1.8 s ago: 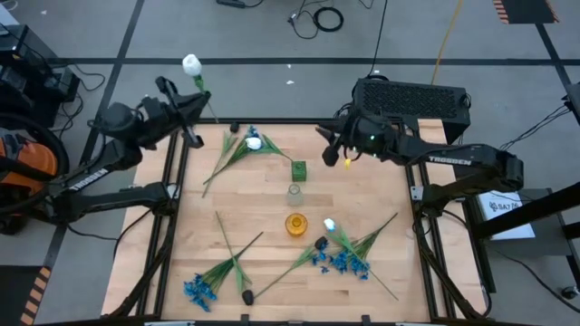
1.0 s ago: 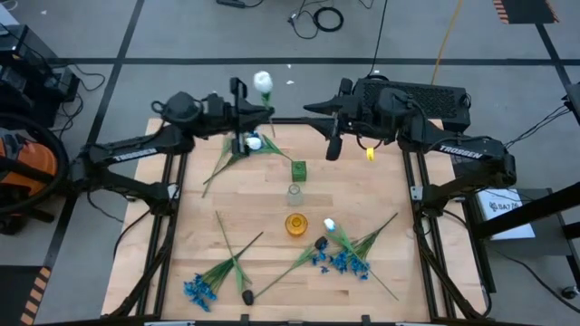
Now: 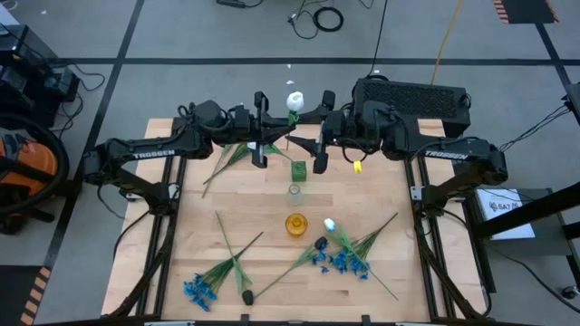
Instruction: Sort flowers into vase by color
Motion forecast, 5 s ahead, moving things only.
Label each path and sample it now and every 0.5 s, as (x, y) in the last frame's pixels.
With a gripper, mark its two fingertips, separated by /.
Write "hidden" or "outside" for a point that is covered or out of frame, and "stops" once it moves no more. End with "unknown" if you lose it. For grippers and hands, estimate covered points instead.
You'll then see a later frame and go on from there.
white tulip: (293, 116) (298, 120) (301, 129) (308, 129) (317, 126) (315, 123) (311, 124) (307, 126) (303, 130) stops
robot's left gripper: (294, 127)/(294, 128) (298, 130)/(298, 132) (298, 134)/(298, 136) (291, 128)/(290, 141) (237, 119)/(239, 133) (236, 124)/(240, 135) (238, 132)/(243, 142) stops
robot's right gripper: (286, 135)/(289, 118) (285, 131)/(287, 124) (289, 131)/(289, 130) (303, 127)/(303, 127) (305, 132)/(305, 132) (307, 129)/(307, 128) (301, 130)/(301, 130) (301, 130)/(301, 130) (295, 136)/(296, 136) (295, 142)/(299, 136) (308, 142)/(316, 128)

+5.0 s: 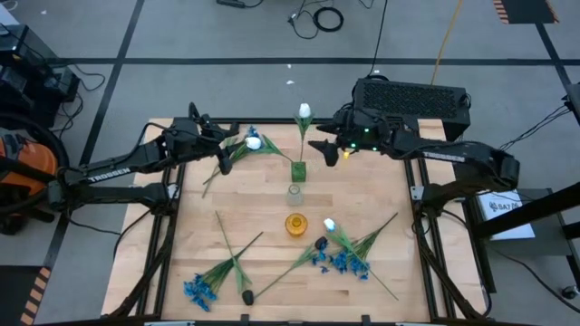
white tulip: (351, 248) (351, 248) (351, 248) (351, 248) (352, 249) (352, 243) (345, 216) (335, 195) (321, 180) (308, 165) (311, 157)
robot's left gripper: (239, 133)/(243, 143) (240, 135)/(244, 145) (240, 135)/(244, 145) (245, 136)/(250, 146) (248, 137)/(252, 146) (248, 137)/(252, 146) (248, 136)/(252, 146) (241, 129)/(246, 139) (234, 141)/(236, 153) (248, 164)/(248, 178) (263, 165)/(263, 178)
robot's right gripper: (308, 142)/(316, 128) (342, 186)/(348, 173) (347, 225)/(353, 216) (346, 241)/(351, 233) (338, 243)/(342, 236) (339, 236)/(339, 236) (337, 224)/(337, 223) (331, 168)/(331, 168) (302, 160)/(302, 159) (294, 163)/(294, 162) (302, 154)/(302, 153)

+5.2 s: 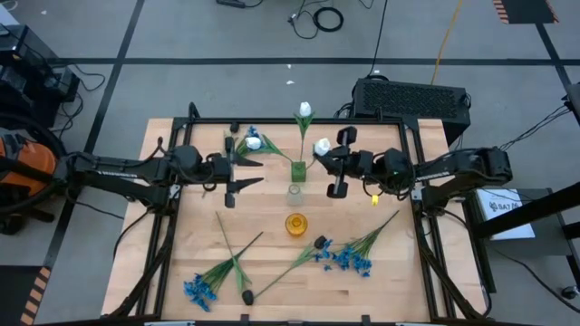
white tulip: (316, 156) (317, 155) (315, 150) (312, 148) (310, 148) (307, 150) (305, 152) (312, 158) (320, 162) stops
robot's left gripper: (263, 165)/(263, 179) (263, 165)/(263, 179) (263, 165)/(263, 179) (263, 165)/(263, 179) (263, 165)/(263, 179) (263, 165)/(263, 179) (263, 166)/(263, 179) (263, 166)/(263, 180) (263, 168)/(263, 181) (262, 167)/(262, 181) (249, 182)/(247, 195)
robot's right gripper: (314, 153)/(314, 152) (315, 150)/(316, 149) (311, 146)/(311, 145) (309, 144)/(309, 143) (308, 145)/(308, 144) (305, 146)/(306, 145) (302, 147)/(304, 142) (298, 154)/(302, 143) (313, 163)/(318, 147) (329, 169)/(336, 153) (335, 175)/(341, 160)

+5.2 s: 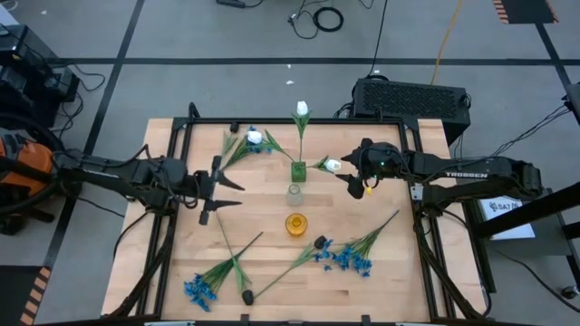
blue flower bunch: (241, 151) (241, 151) (241, 151) (241, 151) (241, 151) (243, 153) (244, 153) (245, 153) (246, 160) (248, 178) (251, 197)
robot's left gripper: (245, 190)/(242, 203) (238, 193)/(236, 205) (229, 144)/(234, 154) (231, 154)/(238, 161) (233, 155)/(240, 161) (233, 159)/(240, 164) (234, 160)/(239, 165) (241, 161)/(241, 162) (240, 172)/(242, 173) (244, 195)/(245, 197) (235, 209)/(234, 211)

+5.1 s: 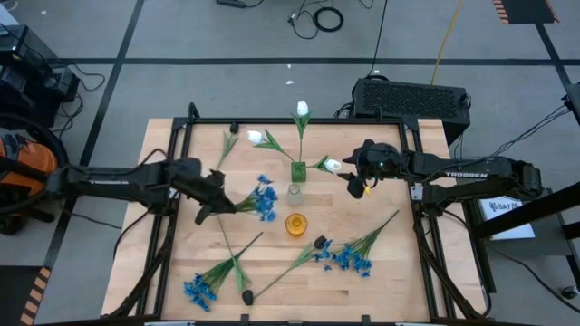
blue flower bunch: (251, 201) (209, 169) (227, 171) (228, 170) (236, 174) (246, 178) (249, 180) (253, 176) (258, 163) (259, 162) (256, 169)
robot's left gripper: (236, 210)/(235, 212) (232, 179)/(231, 183) (248, 176)/(248, 179) (249, 176)/(249, 179) (252, 178)/(251, 181) (268, 187)/(267, 191) (269, 188)/(268, 192) (269, 180)/(266, 193) (270, 173)/(268, 188) (283, 166)/(282, 186) (278, 169)/(277, 183)
robot's right gripper: (337, 174)/(342, 162) (344, 168)/(349, 155) (352, 166)/(354, 150) (340, 179)/(342, 160) (284, 192)/(287, 173) (269, 197)/(271, 179) (270, 191)/(270, 190) (280, 188)/(280, 188) (284, 185)/(284, 185) stops

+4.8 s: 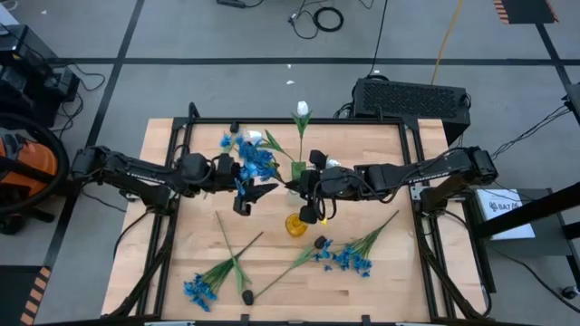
blue flower bunch: (258, 164) (256, 169) (258, 165) (269, 170) (275, 176) (277, 171) (275, 160) (276, 166) (277, 173) (278, 177) (277, 179)
robot's left gripper: (279, 167)/(277, 186) (276, 171)/(276, 176) (278, 170)/(278, 171) (289, 180)/(288, 182) (296, 190)/(295, 192) (293, 180)/(293, 181) (293, 169)/(293, 170) (290, 173)/(290, 175) (290, 175)/(290, 182) (286, 180)/(286, 190) (270, 182)/(270, 197)
robot's right gripper: (286, 184)/(286, 184) (287, 185)/(288, 183) (303, 193)/(305, 180) (311, 203)/(312, 188) (315, 200)/(316, 185) (318, 202)/(319, 187) (325, 208)/(325, 193) stops

